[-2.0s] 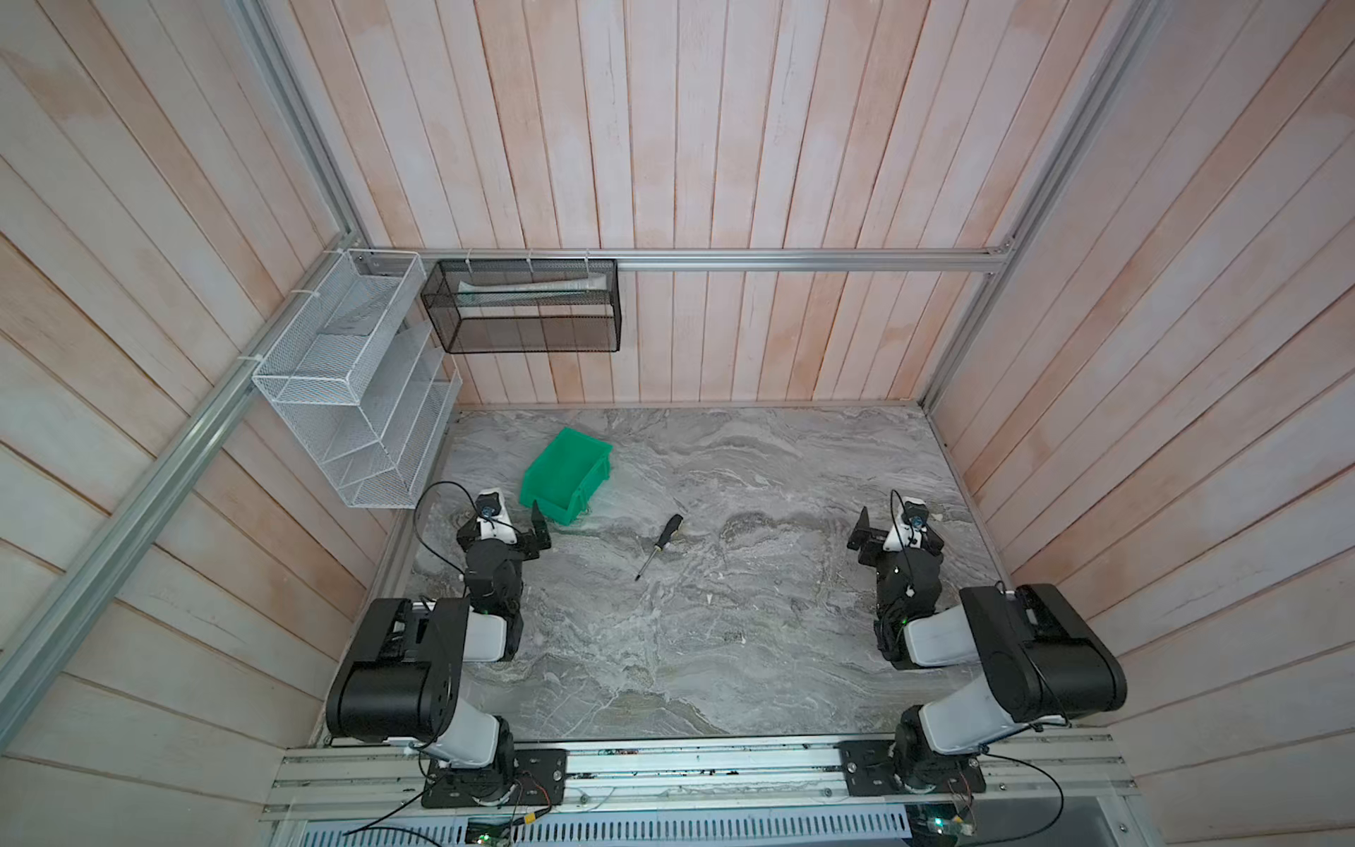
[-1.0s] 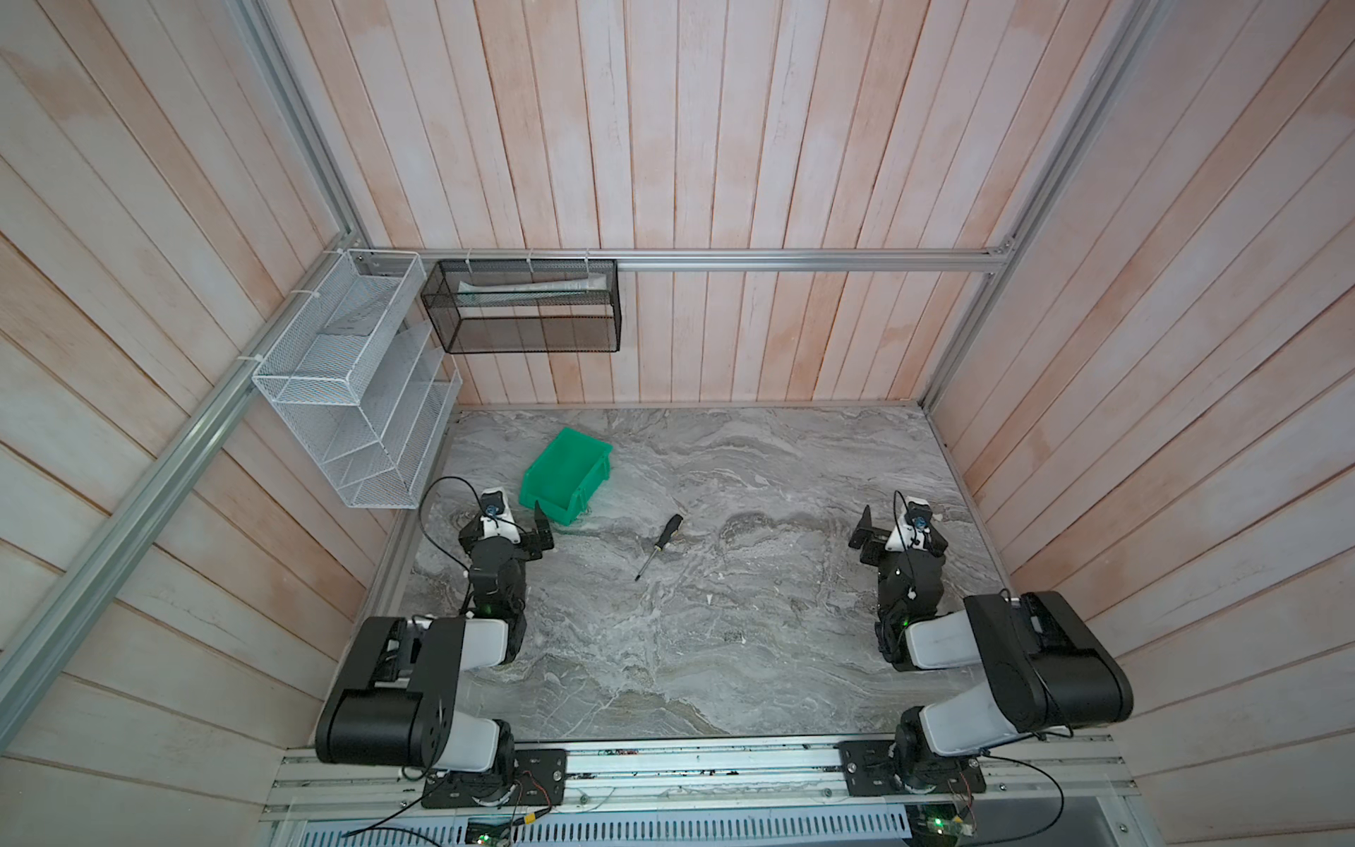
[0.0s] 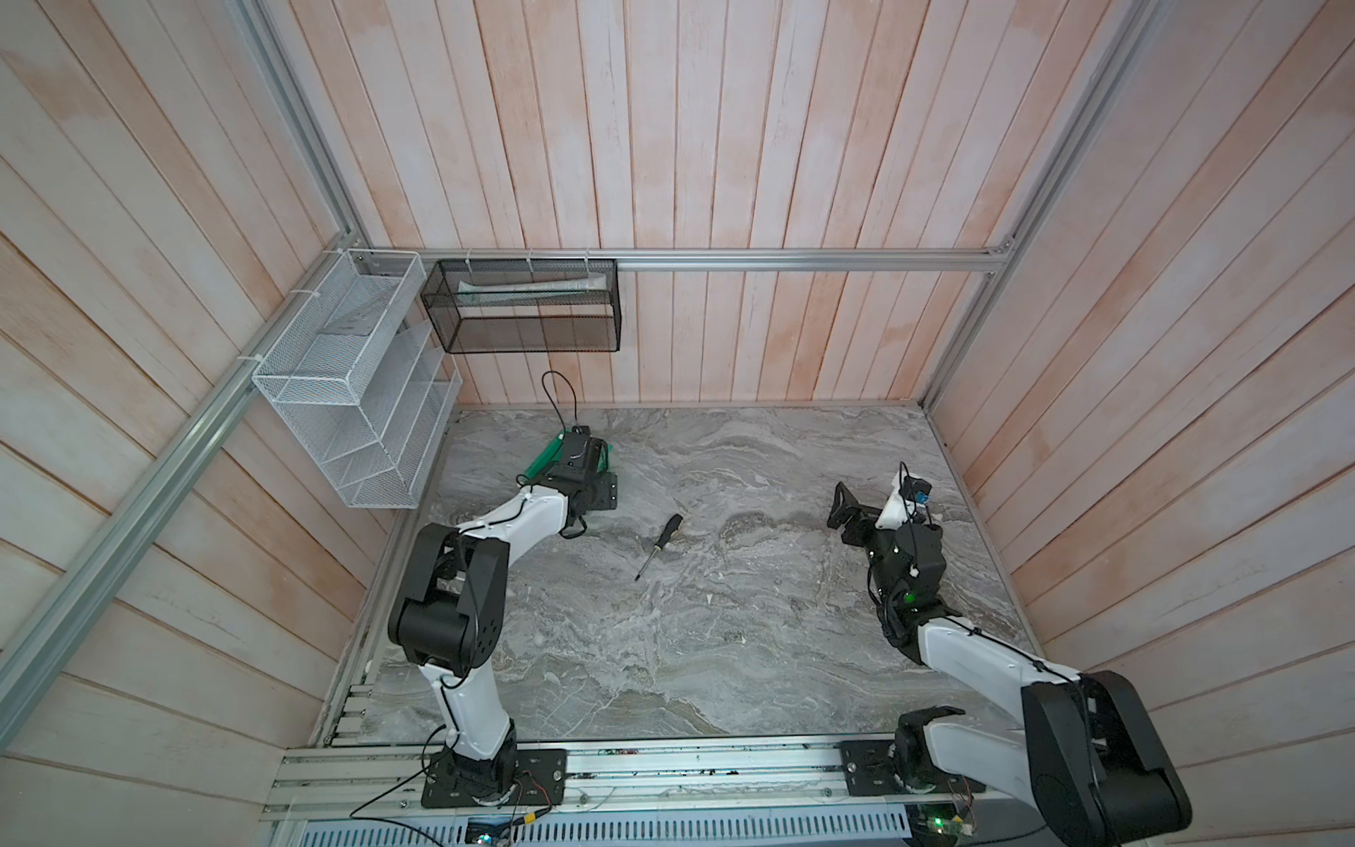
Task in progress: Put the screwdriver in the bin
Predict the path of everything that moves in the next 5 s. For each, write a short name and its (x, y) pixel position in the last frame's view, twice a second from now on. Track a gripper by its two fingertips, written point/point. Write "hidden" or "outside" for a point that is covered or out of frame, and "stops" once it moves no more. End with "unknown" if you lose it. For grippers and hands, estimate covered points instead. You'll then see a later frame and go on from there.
robot's left gripper: (570, 489)/(609, 488) (606, 495)/(636, 497) (618, 496)/(648, 499) (629, 505)/(661, 514) (658, 522)/(686, 532) (661, 537)/(681, 545) (666, 536)/(674, 540) (662, 517)/(671, 520) (580, 448)/(589, 448) (580, 458)/(590, 458) (581, 459)/(590, 460)
robot's right gripper: (840, 485)/(890, 496) (755, 497)/(801, 481) (734, 519)/(774, 491) (740, 512)/(782, 485) (756, 504)/(800, 482) (750, 511)/(790, 486) (744, 516)/(782, 489) (718, 530)/(750, 496) (705, 538)/(737, 501) stops

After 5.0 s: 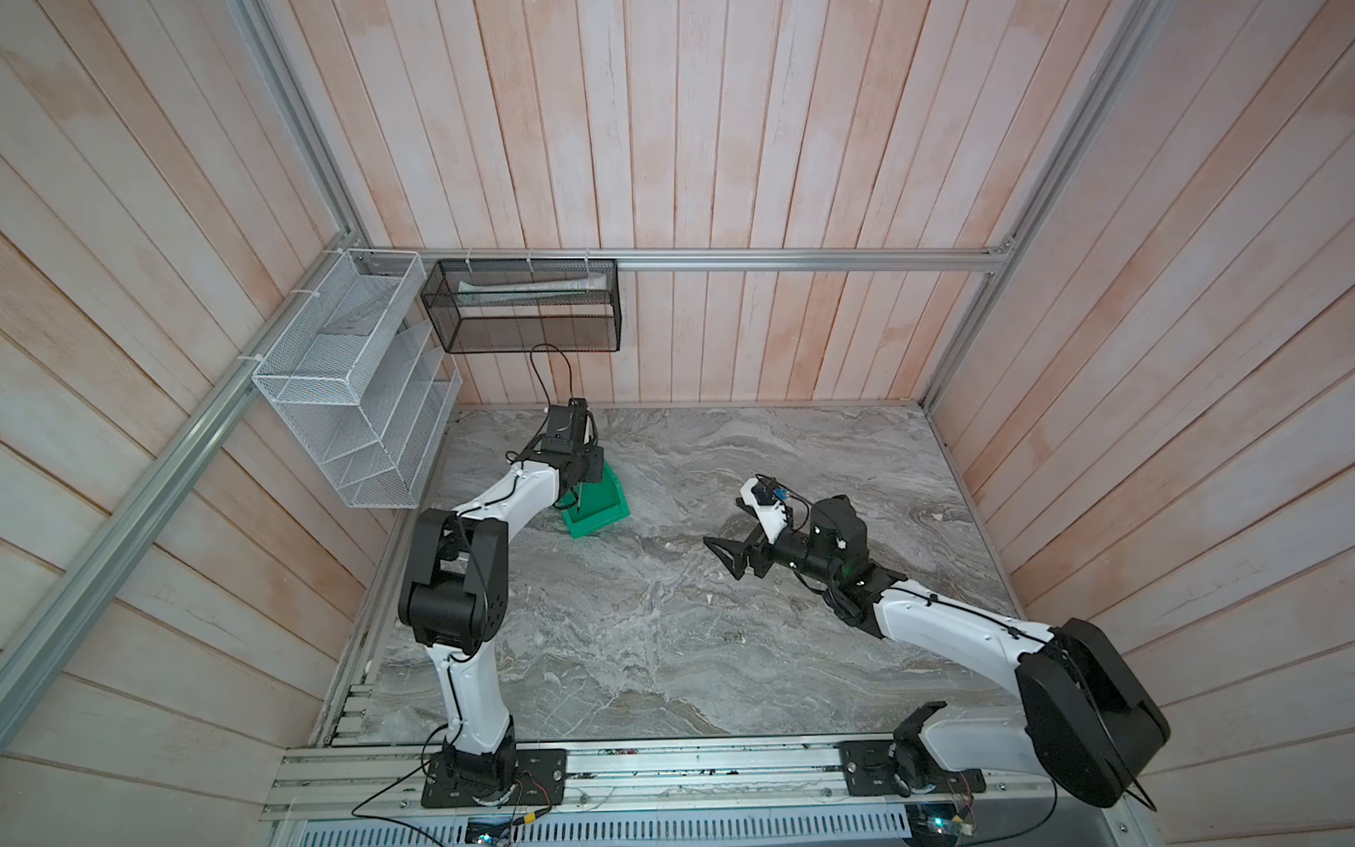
robot's left gripper: (581, 459)/(590, 460) (578, 475)/(587, 476) (577, 480)/(590, 482) (561, 467)/(603, 475) (483, 466)/(540, 452) (455, 534)/(509, 511) (473, 522)/(527, 506) (478, 516)/(532, 503) (479, 516)/(533, 505) stops
robot's right gripper: (705, 540)/(735, 503) (704, 540)/(735, 503) (704, 540)/(734, 503) (709, 537)/(741, 500) (752, 504)/(801, 485) (882, 495)/(934, 525) (902, 522)/(956, 556) (900, 520)/(954, 552) (889, 517)/(944, 545) (879, 509)/(935, 532) (879, 507)/(935, 524)

